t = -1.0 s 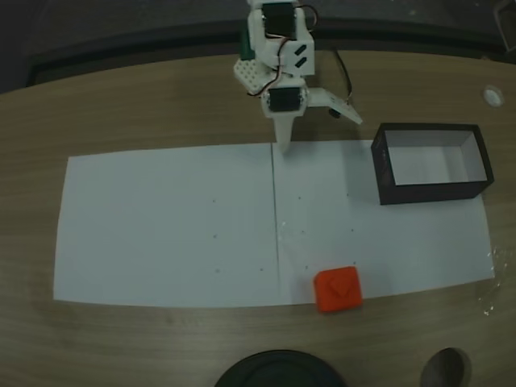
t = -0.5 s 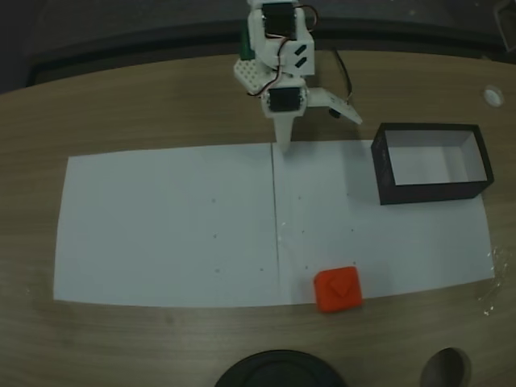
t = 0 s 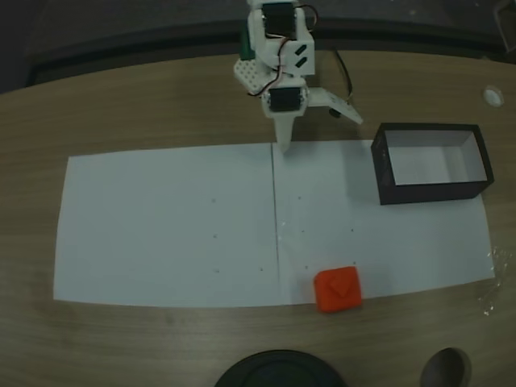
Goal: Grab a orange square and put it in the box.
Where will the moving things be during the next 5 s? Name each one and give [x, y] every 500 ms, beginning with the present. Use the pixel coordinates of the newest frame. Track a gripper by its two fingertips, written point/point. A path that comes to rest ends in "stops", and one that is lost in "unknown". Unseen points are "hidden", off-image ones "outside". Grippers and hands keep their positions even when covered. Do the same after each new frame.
orange cube: [338, 289] [338, 289] [338, 289] [338, 289] [338, 289] [350, 276] [413, 210] [475, 144] [439, 127] [422, 148] [425, 155]
gripper: [287, 164]/[287, 164] [291, 161]/[291, 161] [327, 135]/[327, 135] [367, 216]/[360, 206] [365, 284]/[356, 251] [360, 310]/[350, 267] [358, 315]/[353, 291] [509, 141]/[487, 139] [480, 121]/[458, 114] [461, 147]/[441, 137] [472, 122]/[451, 116]

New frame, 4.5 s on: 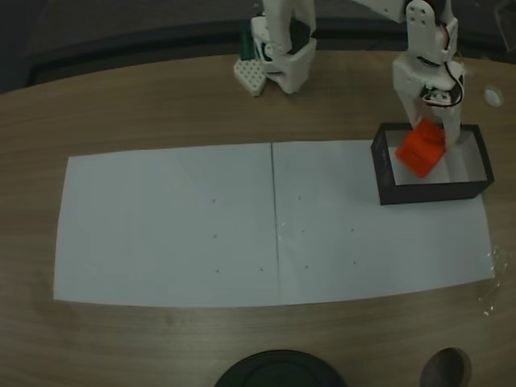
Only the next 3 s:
orange cube: [422, 148] [425, 155] [428, 162] [439, 164] stops
gripper: [461, 147]/[441, 137] [472, 122]/[451, 116] [472, 122]/[433, 112] [449, 142]/[448, 142] [283, 67]/[283, 67] [273, 59]/[273, 59] [274, 137]/[274, 137]

